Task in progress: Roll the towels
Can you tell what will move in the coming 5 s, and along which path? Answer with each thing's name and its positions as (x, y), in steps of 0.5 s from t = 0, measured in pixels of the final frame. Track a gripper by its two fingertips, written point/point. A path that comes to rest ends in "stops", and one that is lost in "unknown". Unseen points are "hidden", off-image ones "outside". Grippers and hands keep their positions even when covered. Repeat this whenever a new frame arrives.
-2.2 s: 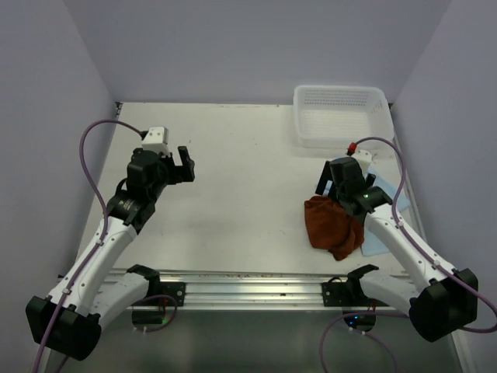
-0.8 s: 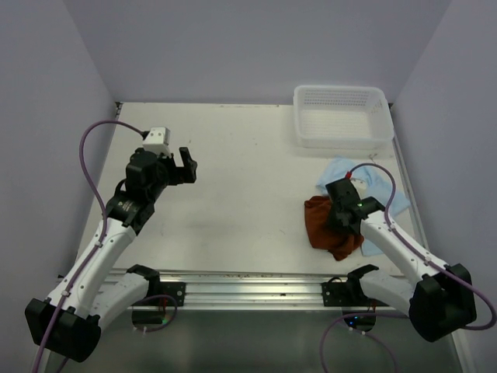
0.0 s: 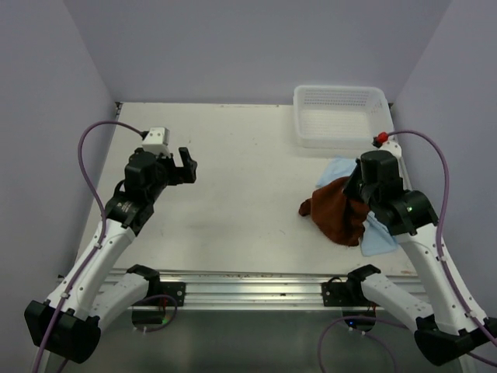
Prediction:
rust-brown towel: (338, 211) (319, 188) (276, 181) (247, 189) (243, 193) (243, 193) (243, 193) (243, 193) (243, 193) (236, 192) (224, 192)
robot's left gripper: (168, 162)/(195, 163) (166, 162)/(194, 162) (146, 160)/(174, 154) (137, 159)/(166, 152) (154, 160)/(181, 156) (192, 178)/(215, 179) (212, 197)/(229, 200) (212, 195)/(226, 198) (216, 198)/(224, 200) (202, 186)/(202, 186) (152, 167)/(152, 167)
robot's right gripper: (346, 182)/(346, 182) (336, 146)/(336, 146) (274, 130)/(274, 130) (217, 156)/(222, 157) (242, 145)/(254, 148) (282, 178)/(291, 180) (296, 187)/(303, 189) (303, 189)/(309, 191) (304, 190)/(311, 191) (303, 190)/(310, 192) (288, 191)/(297, 192)

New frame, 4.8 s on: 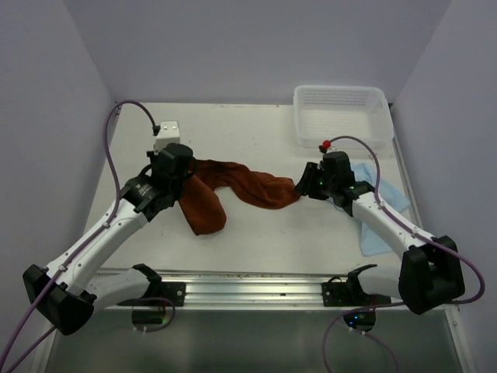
rust-brown towel: (228, 191) (218, 194) (218, 196) (219, 192) (231, 198) (238, 208) (238, 208) (238, 208) (239, 208) stops
robot's left gripper: (166, 163)/(166, 163) (144, 174)/(144, 174) (140, 176)/(140, 176) (142, 171)/(142, 171) (141, 171)/(141, 171) (141, 174)/(141, 174) (145, 174)/(145, 174) stops
robot's right gripper: (295, 189)/(304, 191) (280, 178)/(292, 180) (282, 184)/(288, 184) (287, 166)/(287, 166) (296, 202)/(305, 201) (292, 185)/(300, 185) (312, 201)/(318, 202) (308, 206)/(314, 207) (308, 207)/(308, 207) (319, 193)/(319, 193) (320, 191)/(322, 192)

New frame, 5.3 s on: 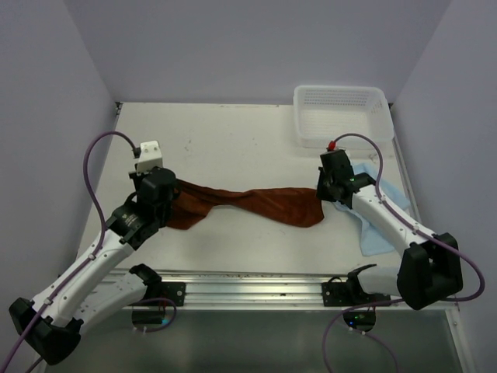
rust-brown towel: (242, 204) (241, 201) (232, 186) (223, 172) (221, 179) (224, 194) (223, 193) (224, 176) (224, 169) (223, 174) (224, 176)
robot's left gripper: (145, 173)/(145, 173) (147, 170)/(147, 170) (123, 143)/(123, 143) (108, 144)/(108, 144) (104, 157)/(104, 157) (93, 175)/(93, 175) (115, 164)/(115, 164) (127, 142)/(127, 142) (127, 148)/(127, 148) (125, 153)/(125, 153) (126, 161)/(126, 161)
robot's right gripper: (321, 194)/(321, 194) (320, 173)/(320, 173) (325, 135)/(325, 135) (335, 132)/(335, 132) (349, 137)/(349, 137) (359, 163)/(359, 163) (329, 152)/(329, 152) (315, 131)/(315, 131) (319, 149)/(319, 149) (318, 154)/(318, 154) (318, 171)/(318, 171)

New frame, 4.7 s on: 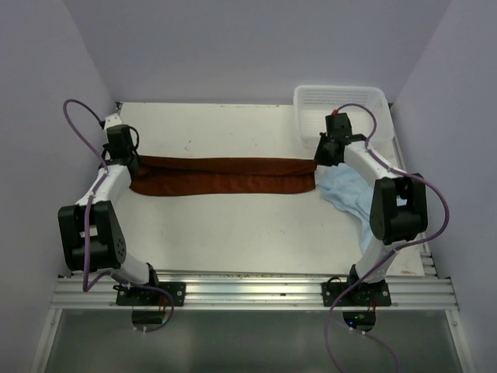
robot's left gripper: (126, 157)/(126, 157) (125, 166)/(125, 166) (124, 170)/(124, 170) (127, 175)/(132, 174) (116, 179)/(126, 175) (122, 175)/(132, 171) (124, 175)/(135, 171) (122, 176)/(132, 172) (126, 178)/(135, 173) (129, 179)/(137, 175) (131, 176)/(136, 173)
robot's right gripper: (317, 163)/(317, 163) (318, 175)/(318, 175) (317, 181)/(317, 181) (312, 175)/(323, 178) (313, 170)/(323, 174) (310, 169)/(314, 170) (305, 180)/(308, 181) (309, 187)/(311, 188) (293, 161)/(295, 161) (288, 175)/(289, 175) (289, 176)/(289, 176)

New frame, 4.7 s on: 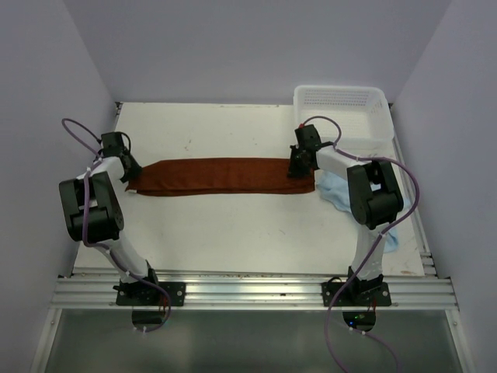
robot's left gripper: (131, 177)/(137, 173) (131, 176)/(135, 173) (131, 171)/(131, 171) (125, 163)/(125, 163) (125, 157)/(125, 157) (128, 153)/(128, 152) (127, 149)/(128, 148) (129, 154)/(132, 152) (140, 136)/(146, 133) (156, 150)/(166, 149) (159, 156)/(173, 155)
robot's right gripper: (289, 175)/(289, 175) (288, 175)/(289, 175) (288, 174)/(288, 174) (288, 174)/(288, 174) (288, 173)/(288, 173) (287, 173)/(287, 173) (287, 173)/(287, 173) (287, 172)/(287, 172) (295, 169)/(302, 171) (314, 166)/(323, 170) (310, 174)/(319, 178)

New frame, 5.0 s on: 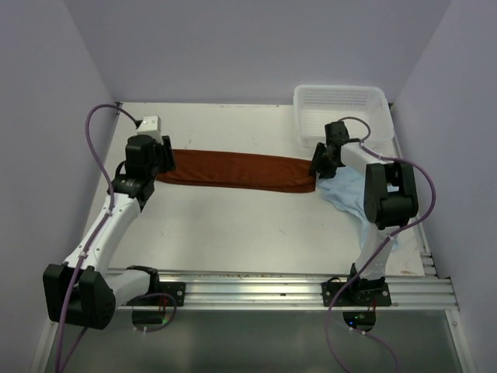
rust-brown towel: (224, 170) (228, 171) (241, 170) (258, 168) (247, 168) (238, 169) (232, 169) (228, 169) stops
robot's left gripper: (159, 156)/(173, 155) (155, 153)/(170, 152) (156, 152)/(171, 151) (162, 152)/(177, 152) (166, 152)/(182, 153) (167, 152)/(183, 152) (171, 152)/(187, 153) stops
robot's right gripper: (310, 174)/(318, 177) (302, 179)/(304, 179) (321, 166)/(321, 166) (337, 147)/(337, 147) (274, 135)/(274, 135) (228, 149)/(228, 149) (213, 155)/(213, 155) (204, 152)/(204, 152) (196, 157)/(201, 158) (189, 158)/(199, 161) (253, 152)/(261, 156)

